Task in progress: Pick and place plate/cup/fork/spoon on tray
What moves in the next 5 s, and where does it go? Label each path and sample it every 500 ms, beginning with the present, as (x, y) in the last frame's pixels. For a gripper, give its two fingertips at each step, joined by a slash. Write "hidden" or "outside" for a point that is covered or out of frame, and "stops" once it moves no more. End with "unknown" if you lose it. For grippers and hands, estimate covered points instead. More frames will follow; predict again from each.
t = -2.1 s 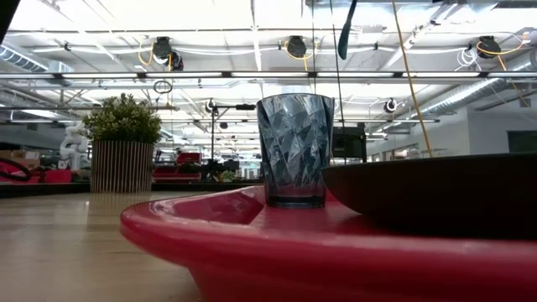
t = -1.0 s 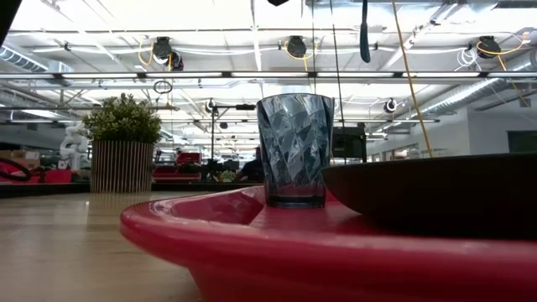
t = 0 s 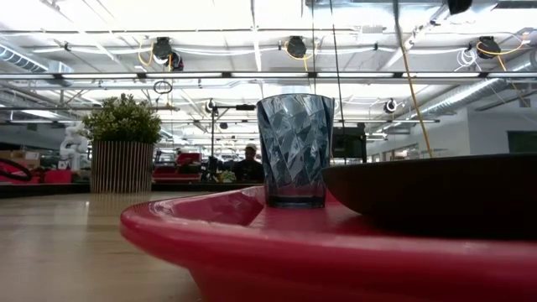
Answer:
teal plastic utensil: (396, 13) (497, 30) hidden hidden hidden hidden hidden hidden hidden hidden hidden

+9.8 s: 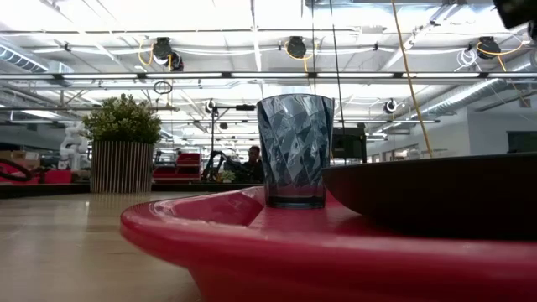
robot's left gripper: outside outside (164, 20)/(164, 19) (156, 50)/(156, 49) (161, 58)/(161, 58) (162, 57)/(161, 56) (161, 56)/(161, 56) (162, 56)/(161, 56) (149, 60)/(148, 60) (139, 51)/(139, 51) (136, 95)/(136, 95)
robot's right gripper: (532, 2)/(532, 2) outside (435, 17)/(435, 17) (415, 47)/(415, 47) (413, 71)/(413, 71) (421, 62)/(421, 62) (436, 50)/(436, 50) (432, 69)/(432, 69) (421, 84)/(421, 84) (420, 68)/(420, 68) (420, 68)/(420, 68)

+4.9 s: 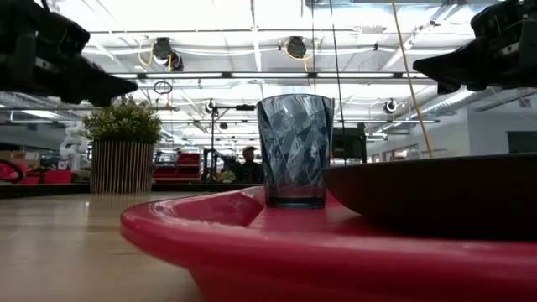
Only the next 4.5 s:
robot's left gripper: (138, 84)/(138, 84) (135, 107)/(133, 107) (137, 96)/(137, 96) (131, 74)/(130, 74) stops
robot's right gripper: (420, 68)/(420, 68) (420, 68)/(420, 68) (420, 68)/(420, 68) (420, 68)/(420, 68) (420, 68)/(420, 68) (420, 68)/(420, 68) (421, 79)/(421, 79) (420, 74)/(420, 74) (420, 70)/(420, 70) (420, 70)/(420, 70)

